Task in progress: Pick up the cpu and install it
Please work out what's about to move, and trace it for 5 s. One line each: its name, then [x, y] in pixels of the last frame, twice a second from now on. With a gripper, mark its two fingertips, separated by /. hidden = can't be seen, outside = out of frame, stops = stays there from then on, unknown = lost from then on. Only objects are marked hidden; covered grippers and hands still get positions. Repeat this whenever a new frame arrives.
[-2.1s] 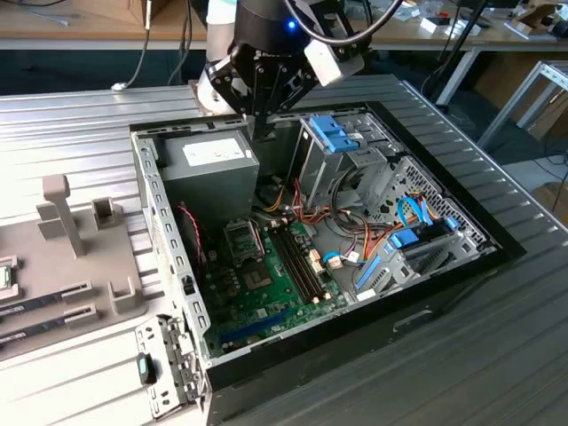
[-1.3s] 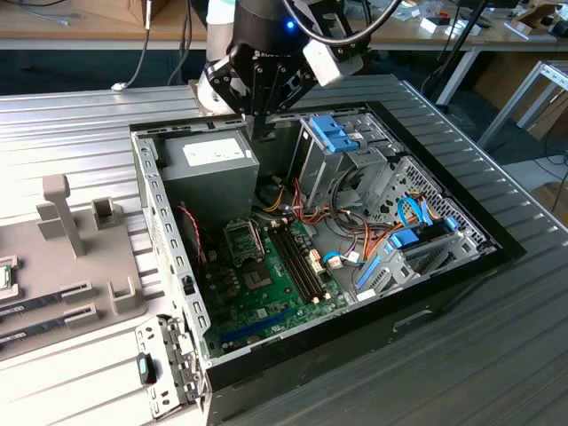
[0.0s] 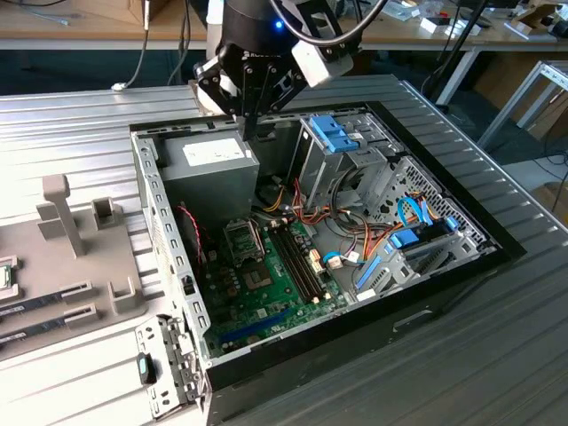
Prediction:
gripper: [245, 135]/[245, 135] [243, 135]/[243, 135] [241, 135]/[241, 135] [239, 135]/[238, 136] [236, 136]/[235, 136] [233, 136]/[232, 136] [230, 137]/[230, 137] [225, 137]/[225, 137] [220, 138]/[219, 138] [215, 138]/[214, 138] [209, 139]/[209, 139]

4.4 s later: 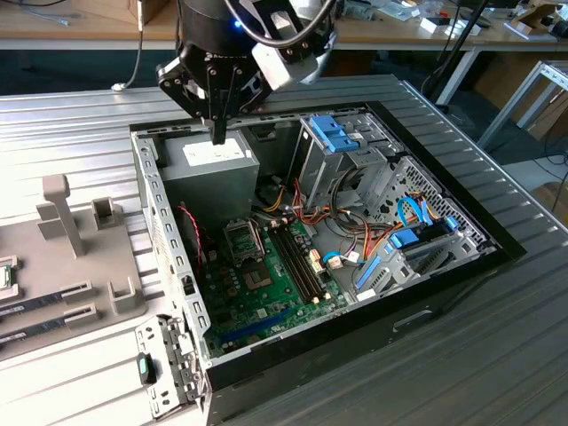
gripper: [216, 138]/[215, 138] [210, 139]/[210, 139] [205, 140]/[204, 140] [201, 140]/[200, 140] [195, 141]/[195, 141] [190, 141]/[190, 141] [185, 142]/[185, 142] [180, 143]/[179, 143] [174, 143]/[173, 143] [169, 144]/[168, 144] [162, 145]/[162, 145]

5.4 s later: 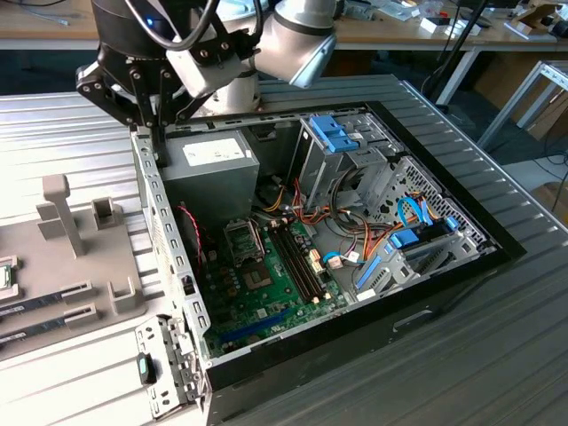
gripper: [157, 145]/[156, 145] [149, 146]/[149, 146] [138, 148]/[137, 148] [129, 149]/[128, 149] [121, 150]/[120, 150] [114, 151]/[113, 151] [107, 151]/[106, 151] [98, 152]/[98, 153] [92, 153]/[91, 153] [87, 154]/[87, 154] [83, 154]/[83, 154]

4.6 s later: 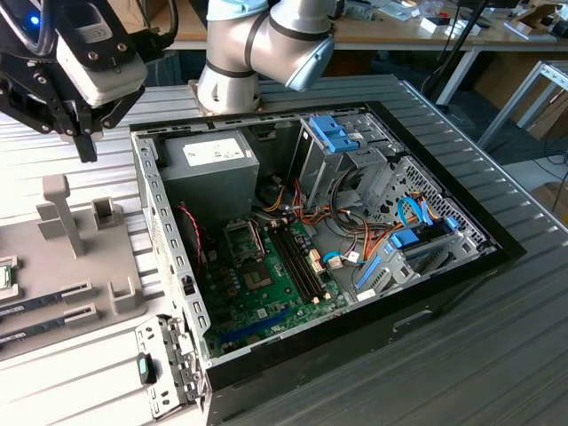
gripper: [86, 154]/[86, 154] [82, 154]/[82, 154] [78, 155]/[77, 155] [73, 156]/[72, 156] [67, 156]/[67, 156] [60, 157]/[60, 157] [52, 158]/[51, 158] [45, 159]/[45, 159] [39, 160]/[39, 160] [35, 160]/[34, 160] [30, 161]/[29, 161]

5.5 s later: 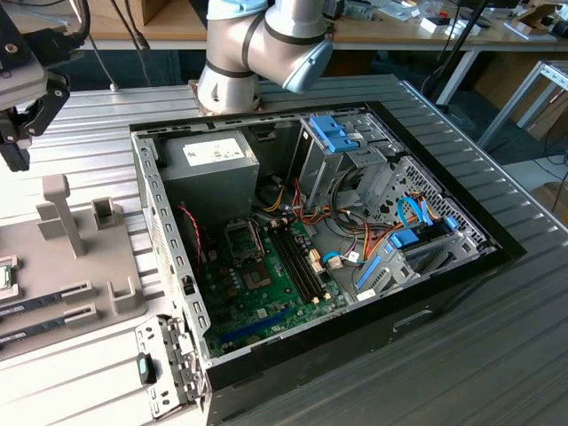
gripper: [19, 162]/[19, 162] [11, 163]/[10, 163] [9, 164]/[8, 164] [4, 165]/[4, 165] outside outside outside outside outside outside outside

